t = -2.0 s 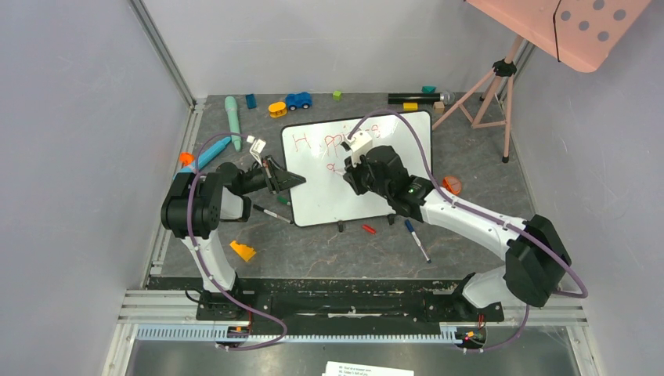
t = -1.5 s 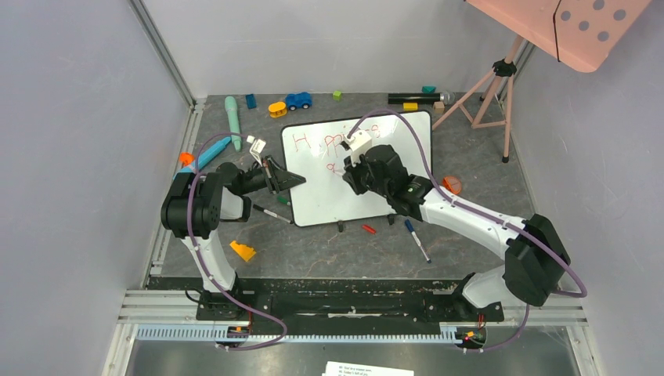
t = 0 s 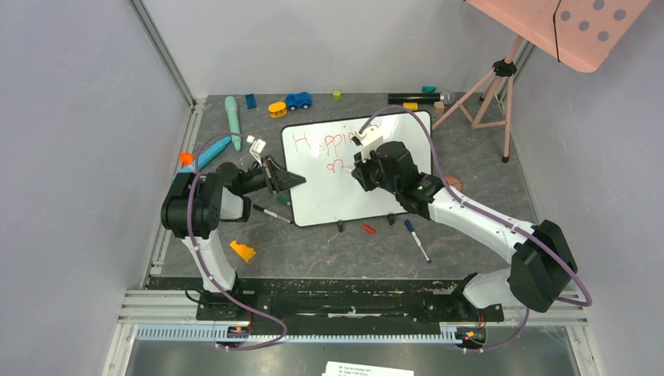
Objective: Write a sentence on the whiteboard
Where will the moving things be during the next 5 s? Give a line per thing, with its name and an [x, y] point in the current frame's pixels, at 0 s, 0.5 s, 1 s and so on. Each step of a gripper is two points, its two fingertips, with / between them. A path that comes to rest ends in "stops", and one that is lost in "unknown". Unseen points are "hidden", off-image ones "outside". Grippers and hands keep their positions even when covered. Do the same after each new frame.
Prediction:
red whiteboard marker: [356, 173] [366, 165] [389, 169] [387, 168] [378, 167] stops
robot's right gripper: [355, 171]/[357, 170] [364, 163]/[365, 162] [389, 166]/[390, 166] [386, 165]/[388, 165] [377, 164]/[379, 163] stops

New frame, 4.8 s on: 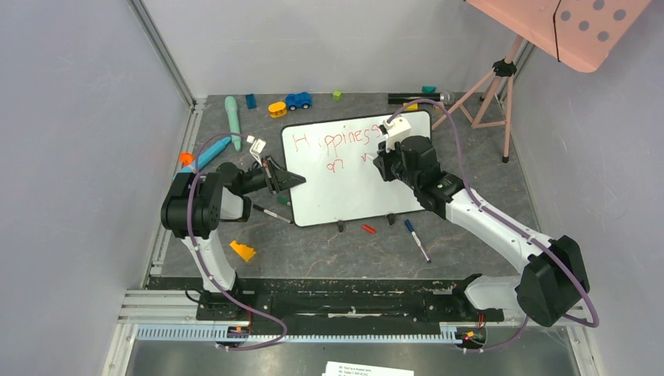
robot's right gripper: [377, 159]/[379, 159] [378, 169]/[380, 169] [375, 175]/[376, 174] [377, 166]/[378, 165] [383, 166]/[385, 165] [384, 162]/[385, 162] [380, 161]/[382, 160] [381, 166]/[383, 165] [384, 164]/[385, 163] [381, 161]/[383, 160] [383, 158]/[385, 158]

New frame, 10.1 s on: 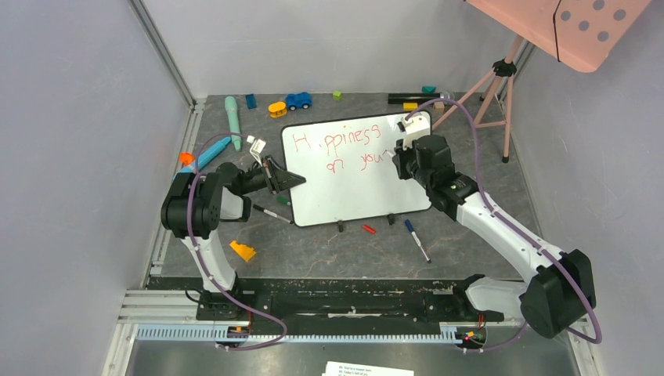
red whiteboard marker: [395, 160] [396, 167] [395, 163] [399, 159] [401, 161] [395, 180] [386, 187] [363, 196] [350, 194] [339, 192] [336, 188]
robot's right gripper: [396, 157]/[398, 157] [397, 165]/[399, 165] [396, 160]/[398, 160] [400, 156]/[402, 156] [401, 157]/[403, 156] [391, 179]/[393, 179] [390, 181]/[392, 181] [362, 194]/[363, 193] [343, 189]/[345, 188] [338, 190]/[339, 189] [338, 188]/[340, 187]

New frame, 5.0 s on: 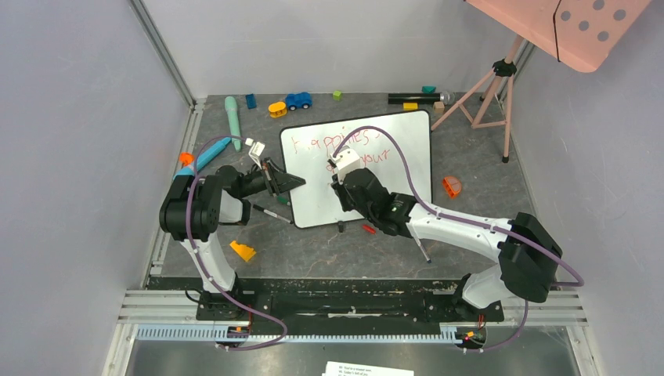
red whiteboard marker: [336, 187] [340, 194] [342, 197] [337, 191] [336, 187] [336, 186] [339, 185] [340, 189] [346, 190] stops
robot's right gripper: [338, 188]/[340, 187] [342, 196]/[344, 195] [343, 200]/[345, 200] [336, 188]/[338, 187] [338, 189]/[340, 188] [340, 188]/[341, 187] [343, 186]/[345, 185] [343, 193]/[345, 192] [344, 191]/[345, 190] [352, 188]/[354, 187] [352, 189]/[353, 188]

